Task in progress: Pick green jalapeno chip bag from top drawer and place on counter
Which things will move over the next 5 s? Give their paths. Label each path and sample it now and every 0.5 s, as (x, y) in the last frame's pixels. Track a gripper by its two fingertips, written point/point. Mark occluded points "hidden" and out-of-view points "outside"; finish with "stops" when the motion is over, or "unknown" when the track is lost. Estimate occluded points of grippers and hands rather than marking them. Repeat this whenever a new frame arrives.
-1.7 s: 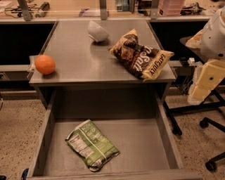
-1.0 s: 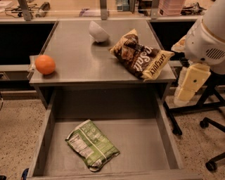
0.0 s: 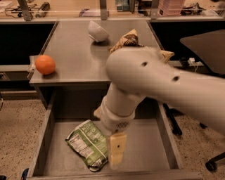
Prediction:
green jalapeno chip bag: (92, 145) (92, 145) (92, 145) (92, 145) (92, 146) (92, 152) stops
robot gripper: (115, 167)/(95, 114) (116, 170)/(97, 118) (109, 164)/(94, 118) (96, 153)/(89, 115) (86, 148)/(85, 122) (85, 141)/(85, 130) (85, 139)/(85, 133) (85, 139)/(85, 134) (86, 143)/(86, 137) (84, 154)/(85, 139) (82, 169)/(84, 129)

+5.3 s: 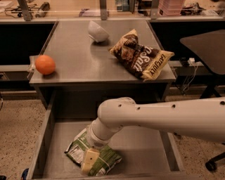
green jalapeno chip bag: (92, 153) (92, 152) (92, 152) (91, 152) (91, 152) (101, 132) (111, 104) (107, 99) (96, 86) (86, 64) (86, 57)
robot gripper: (84, 173)/(88, 128) (88, 174)/(92, 130) (88, 172)/(92, 131) (87, 164)/(90, 139) (88, 159)/(90, 148) (102, 139)/(102, 127) (115, 111)/(114, 97) (111, 106)/(110, 92) (99, 93)/(97, 78) (86, 71)/(86, 58) (85, 64)/(86, 52)

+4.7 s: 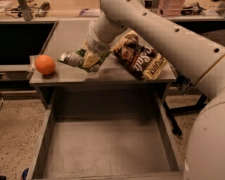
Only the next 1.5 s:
green jalapeno chip bag: (84, 60) (86, 56) (86, 59) (84, 64)
robot gripper: (84, 67)/(84, 54) (85, 62)/(86, 51) (86, 66)/(88, 42) (86, 72)/(89, 34)

